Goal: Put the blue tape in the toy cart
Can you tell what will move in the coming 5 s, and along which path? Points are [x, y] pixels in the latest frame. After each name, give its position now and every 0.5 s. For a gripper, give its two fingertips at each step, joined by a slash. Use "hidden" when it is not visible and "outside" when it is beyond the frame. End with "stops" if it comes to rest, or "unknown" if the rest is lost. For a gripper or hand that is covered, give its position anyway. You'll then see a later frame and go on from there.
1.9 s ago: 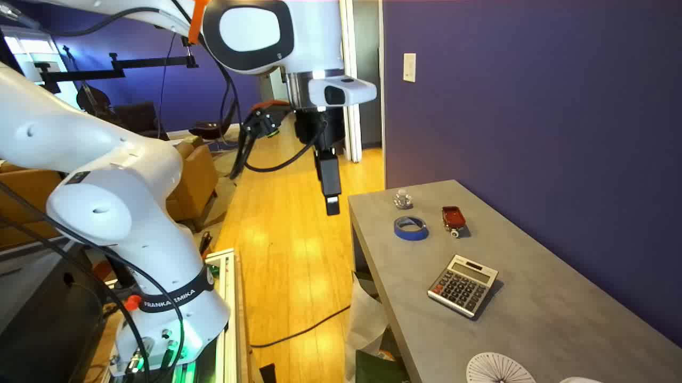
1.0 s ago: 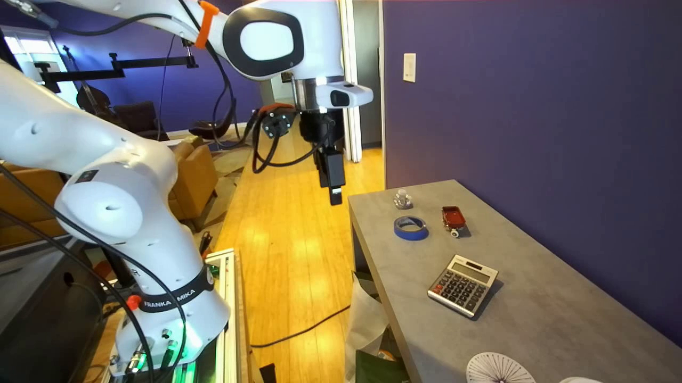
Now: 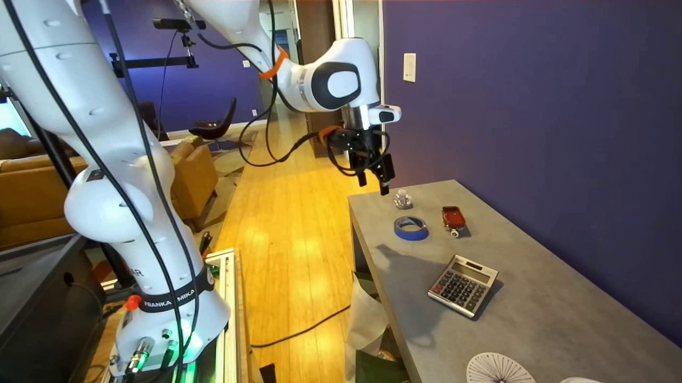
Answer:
blue tape roll: [411, 228] [411, 228] [411, 228] [411, 228] [411, 228] [411, 228] [410, 228] [415, 210] [421, 186] [449, 166] [461, 171]
gripper: [385, 194]/[365, 186] [402, 209]/[382, 199] [413, 221]/[394, 209] [414, 225]/[394, 213] [423, 227]/[405, 216] [424, 230]/[414, 223] [425, 234]/[418, 229] [422, 230]/[420, 228] [433, 190]/[430, 189] [461, 167]/[458, 166] [483, 166]/[479, 166]

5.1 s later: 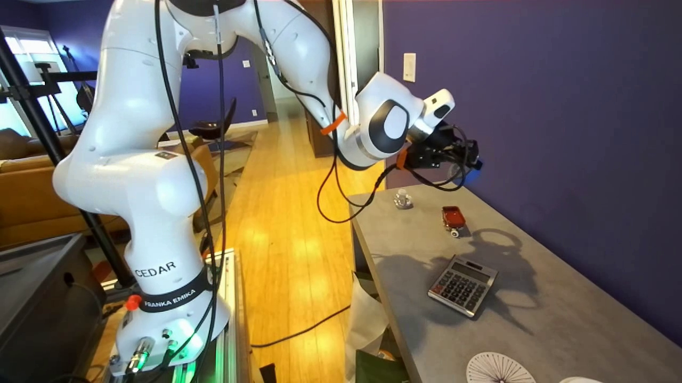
blue tape roll: [462, 172] [458, 173] [455, 175] [454, 177] [457, 176] [461, 190] [462, 202] [458, 206] stops
gripper: [478, 166]/[475, 166] [468, 167]/[465, 168] [466, 167]/[463, 167] [466, 169]/[463, 170] [469, 165]/[466, 166] [468, 183]/[465, 184] [470, 195]/[468, 195] [466, 199]/[463, 200] stops

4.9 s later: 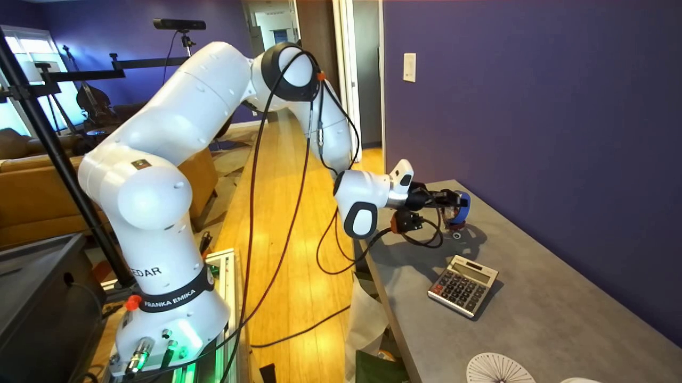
blue tape roll: [457, 209] [456, 209] [456, 210] [458, 211] [463, 216] [469, 220] stops
gripper: [465, 202]/[462, 203] [464, 203]/[462, 204] [463, 204]/[460, 205] [463, 202]/[454, 205] [466, 193]/[448, 200] [462, 180]/[444, 191] [454, 169]/[436, 183] [448, 154]/[430, 173] [443, 153]/[421, 172] [433, 169]/[407, 186] [433, 169]/[407, 186]

